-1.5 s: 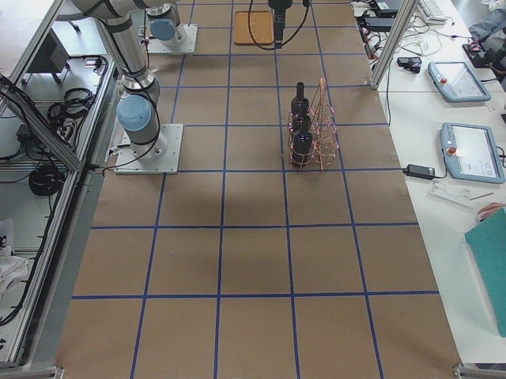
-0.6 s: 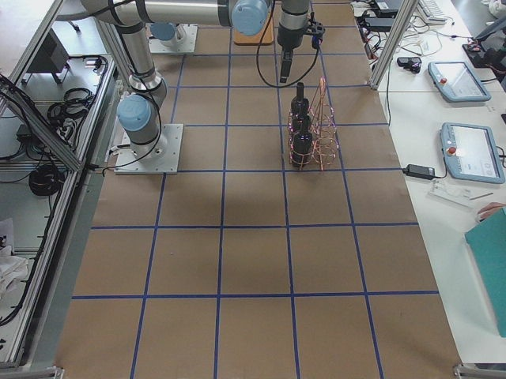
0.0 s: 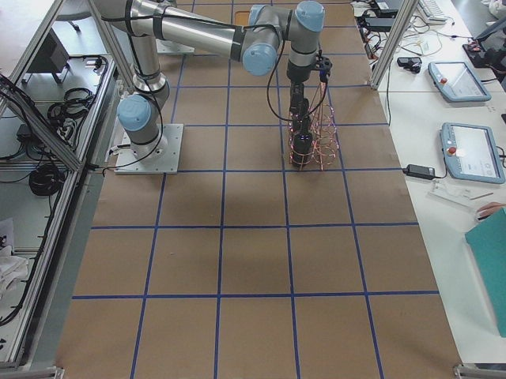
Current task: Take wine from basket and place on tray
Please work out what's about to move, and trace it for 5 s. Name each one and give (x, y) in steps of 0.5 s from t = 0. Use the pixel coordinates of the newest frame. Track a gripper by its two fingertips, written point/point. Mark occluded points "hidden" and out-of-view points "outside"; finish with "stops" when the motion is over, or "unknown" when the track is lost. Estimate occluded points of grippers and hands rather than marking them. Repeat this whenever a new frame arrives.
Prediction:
dark wine bottle: (301, 122) (301, 122) (301, 122) (301, 122) (302, 118) (304, 113) (298, 100) (285, 77) (272, 53) (267, 45) (263, 50)
robot's right gripper: (293, 94)/(292, 111) (297, 102)/(296, 119) (301, 104)/(301, 119) (302, 108)/(302, 117) (304, 108)/(304, 114) (306, 105)/(306, 111) (299, 77)/(299, 83) (270, 42)/(269, 48) (264, 23)/(263, 28) (265, 22)/(263, 26) (262, 31)/(260, 35)

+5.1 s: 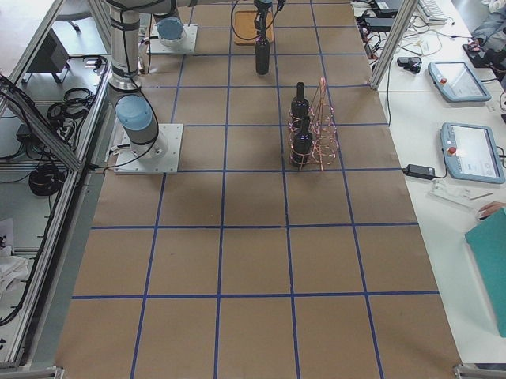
dark wine bottle: (263, 51) (263, 52) (263, 53) (263, 53) (263, 53) (263, 53) (263, 53) (263, 53) (264, 45) (265, 35) (266, 25)
robot's left gripper: outside outside outside outside outside (270, 7)/(267, 17) (269, 24)/(267, 34) (268, 29)/(265, 38) (266, 33)/(265, 38) (267, 29)/(266, 32) (271, 2)/(269, 5)
robot's right gripper: (261, 33)/(259, 37) (262, 33)/(259, 40) (272, 24)/(268, 37) (284, 30)/(286, 46) (280, 34)/(282, 50) (280, 39)/(282, 55) (272, 44)/(273, 60) stops

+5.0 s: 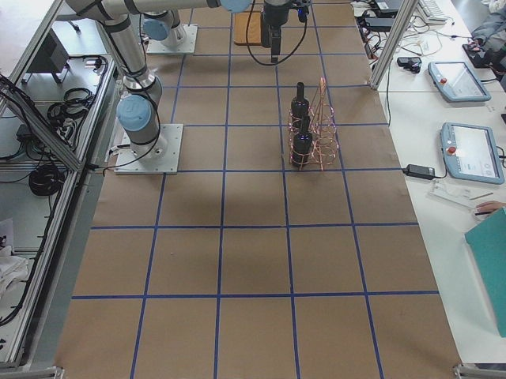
dark wine bottle: (266, 25) (262, 16) (257, 7) (255, 7) (254, 9) stops
robot's left gripper: (270, 3)/(269, 7) outside outside outside outside outside outside outside outside outside outside
robot's right gripper: (273, 47)/(274, 63) (271, 48)/(272, 63) (263, 43)/(264, 57) (252, 30)/(253, 45) (253, 30)/(254, 45) (258, 32)/(259, 48) (259, 33)/(261, 49) (262, 34)/(264, 49) stops

